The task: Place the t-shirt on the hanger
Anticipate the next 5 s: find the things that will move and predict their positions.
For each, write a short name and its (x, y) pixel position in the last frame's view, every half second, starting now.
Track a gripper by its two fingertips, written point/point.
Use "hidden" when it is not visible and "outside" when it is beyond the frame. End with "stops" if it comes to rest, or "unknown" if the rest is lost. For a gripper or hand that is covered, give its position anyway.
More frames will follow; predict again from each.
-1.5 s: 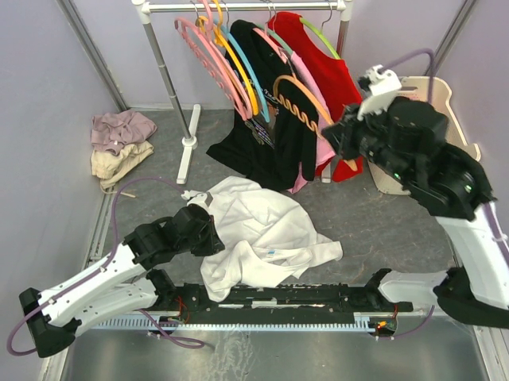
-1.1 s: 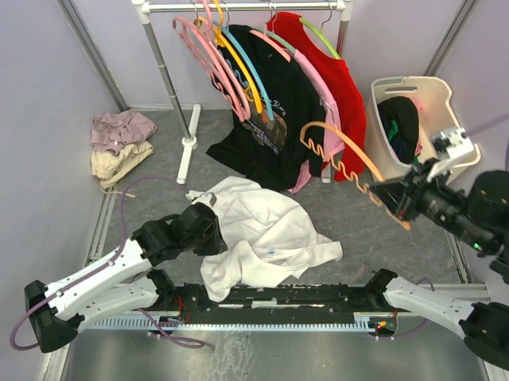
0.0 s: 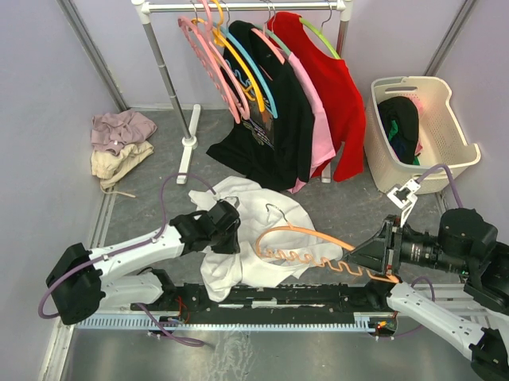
orange hanger with wavy bar: (320, 251) (312, 250) (305, 248) (295, 250) (287, 251) (284, 251) stops
robot's left gripper: (237, 250)/(238, 250) (235, 252)/(235, 252) (227, 257)/(227, 257) (224, 259)/(224, 259) (219, 256)/(224, 256) (219, 249)/(226, 249) (226, 237)/(234, 238) (227, 232)/(238, 234) (226, 233)/(237, 236) (222, 241)/(233, 242) (214, 246)/(224, 246)
robot's right gripper: (343, 256)/(344, 255) (332, 249)/(333, 248) (324, 251)/(325, 250) (315, 254)/(316, 254) (308, 253)/(308, 252) (305, 255)/(305, 255) (304, 254)/(304, 254) (300, 253)/(301, 253) (299, 252)/(299, 252) (296, 248)/(296, 248) (309, 252)/(310, 252)

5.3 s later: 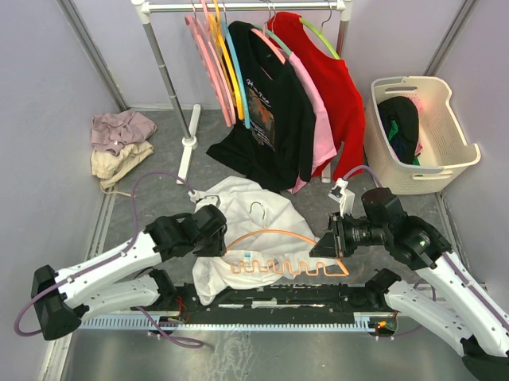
orange hanger with wavy bar: (282, 253) (281, 250) (280, 246) (278, 230) (277, 214) (279, 213) (283, 217) (281, 221) (277, 224) stops
robot's left gripper: (214, 250)/(224, 250) (212, 254)/(220, 254) (215, 248)/(215, 248) (217, 232)/(217, 232) (216, 226)/(216, 226) (213, 213)/(213, 213) (219, 205)/(219, 205) (233, 189)/(233, 189) (214, 217)/(214, 217) (210, 227)/(220, 227) (214, 227)/(229, 228)
robot's right gripper: (311, 253)/(312, 253) (309, 253)/(310, 253) (304, 245)/(305, 245) (302, 215)/(303, 215) (301, 209)/(301, 209) (304, 220)/(304, 220) (304, 222)/(304, 222) (301, 215)/(301, 215) (296, 222)/(296, 222) (297, 226)/(297, 227) (297, 226)/(297, 226)

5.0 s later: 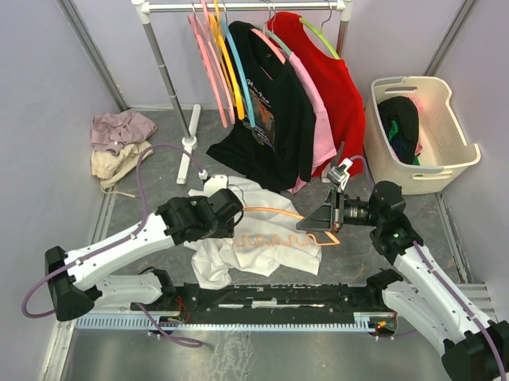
orange hanger with wavy bar: (277, 227) (277, 228) (276, 228) (276, 229) (274, 226) (273, 222) (271, 218) (270, 217) (271, 217) (273, 220) (275, 216)
robot's left gripper: (214, 227)/(229, 228) (219, 227)/(222, 228) (217, 228)/(229, 229) (219, 231)/(236, 232) (217, 231)/(231, 233) (208, 235)/(238, 234) (204, 243)/(229, 236) (197, 239)/(224, 232) (206, 232)/(211, 230) (212, 212)/(212, 212) (231, 197)/(231, 197)
robot's right gripper: (297, 226)/(297, 226) (297, 227)/(297, 227) (295, 225)/(295, 226) (293, 223)/(293, 224) (293, 222)/(293, 223) (292, 219)/(292, 219) (291, 217)/(291, 217) (291, 215)/(291, 215) (291, 213)/(291, 213) (293, 220)/(292, 220) (293, 217)/(293, 218)

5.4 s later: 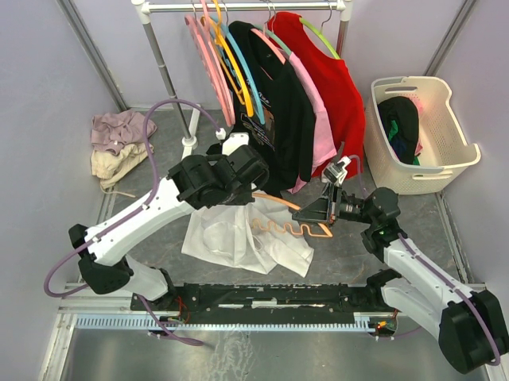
orange hanger with wavy bar: (277, 213) (268, 233) (261, 250) (260, 254) (260, 258) (260, 258) (260, 258) (252, 253) (257, 247) (262, 239) (270, 227)
white t-shirt: (244, 227) (229, 240) (215, 252) (216, 253) (216, 253) (216, 253) (216, 253) (216, 246) (216, 241) (217, 235) (221, 228)
robot's left gripper: (244, 196)/(244, 196) (238, 215)/(238, 215) (229, 224)/(236, 224) (220, 227)/(229, 228) (218, 225)/(226, 225) (212, 220)/(221, 220) (210, 219)/(218, 219) (210, 219)/(217, 219) (208, 219)/(215, 219) (202, 212)/(212, 211) (190, 218)/(203, 216)
robot's right gripper: (293, 216)/(292, 216) (280, 230)/(280, 230) (288, 256)/(289, 256) (296, 257)/(303, 256) (296, 249)/(304, 245) (272, 247)/(277, 242) (268, 245)/(273, 240) (265, 240)/(265, 240) (269, 230)/(269, 230) (281, 222)/(281, 222) (301, 219)/(301, 219)

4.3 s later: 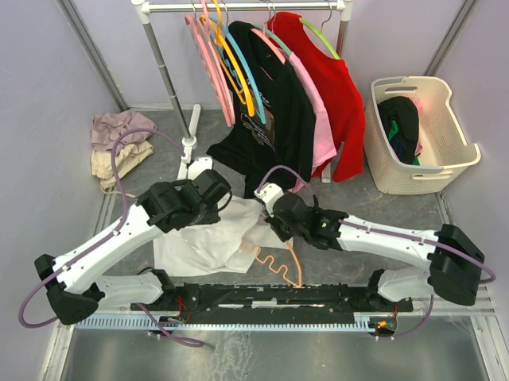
orange hanger with wavy bar: (259, 244) (267, 232) (274, 220) (274, 216) (273, 214) (272, 213) (271, 211) (271, 210) stops
white t-shirt: (215, 238) (220, 231) (224, 223) (225, 221) (226, 219) stops
robot's left gripper: (207, 214)/(213, 214) (191, 213)/(203, 212) (203, 231)/(215, 230) (211, 235)/(221, 232) (211, 225)/(221, 220) (211, 224)/(219, 218) (214, 216)/(215, 215) (218, 217)/(221, 214) (224, 217)/(229, 212) (215, 219)/(223, 213) (221, 231)/(235, 231)
robot's right gripper: (274, 226)/(274, 226) (295, 221)/(295, 221) (301, 213)/(301, 213) (302, 207)/(302, 207) (301, 206)/(301, 206) (300, 204)/(300, 204) (299, 202)/(299, 202) (299, 201)/(299, 201) (297, 195)/(297, 195) stops

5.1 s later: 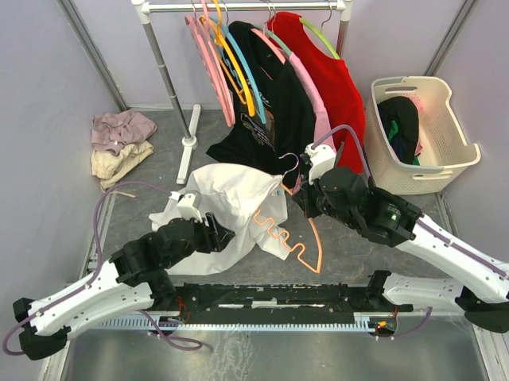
orange hanger with wavy bar: (269, 207) (269, 207) (269, 207) (274, 207) (279, 204) (283, 201) (286, 194) (288, 182) (287, 190) (285, 211) (283, 207)
white t-shirt: (222, 217) (222, 217) (222, 217) (223, 218) (225, 212) (227, 205) (228, 201) (228, 200) (228, 201) (228, 206) (230, 206)
robot's left gripper: (220, 232)/(233, 232) (221, 229)/(237, 232) (237, 224)/(237, 224) (222, 187)/(222, 187) (218, 164)/(218, 164) (216, 156)/(216, 156) (205, 149)/(205, 149) (206, 148)/(206, 148) (201, 146)/(201, 146) (201, 141)/(201, 141) (211, 144)/(211, 144)
robot's right gripper: (295, 195)/(295, 195) (295, 195)/(295, 195) (296, 195)/(296, 195) (300, 202)/(300, 202) (298, 211)/(298, 211) (306, 205)/(306, 205) (320, 197)/(320, 197) (324, 187)/(324, 187) (330, 188)/(330, 188) (313, 209)/(313, 209) (308, 207)/(308, 207)

